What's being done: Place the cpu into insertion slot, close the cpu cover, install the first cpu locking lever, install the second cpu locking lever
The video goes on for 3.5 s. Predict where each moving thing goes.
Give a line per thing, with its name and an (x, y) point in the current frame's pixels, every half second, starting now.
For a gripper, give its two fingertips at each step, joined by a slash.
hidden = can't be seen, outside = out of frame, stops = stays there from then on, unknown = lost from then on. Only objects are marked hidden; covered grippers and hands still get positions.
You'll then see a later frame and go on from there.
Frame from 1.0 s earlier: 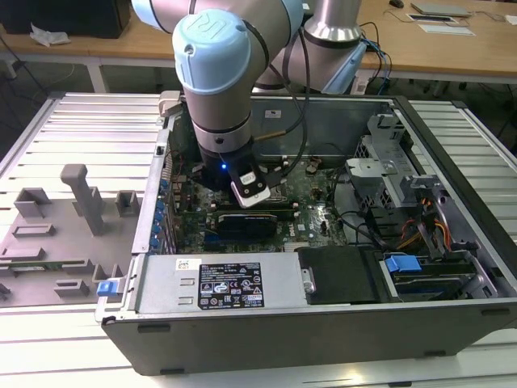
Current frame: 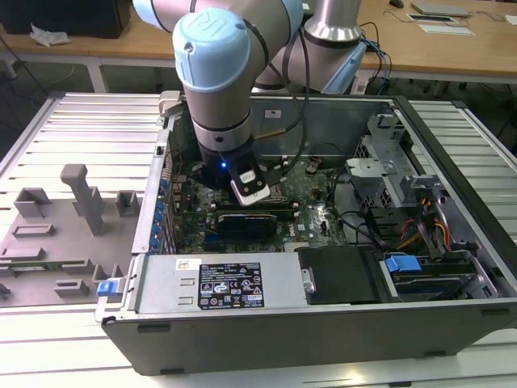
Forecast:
gripper: (235, 199)/(235, 199) (235, 191)/(235, 191) (241, 191)/(241, 191) (259, 191)/(259, 191) (262, 187)/(262, 187) (262, 183)/(261, 183) stops

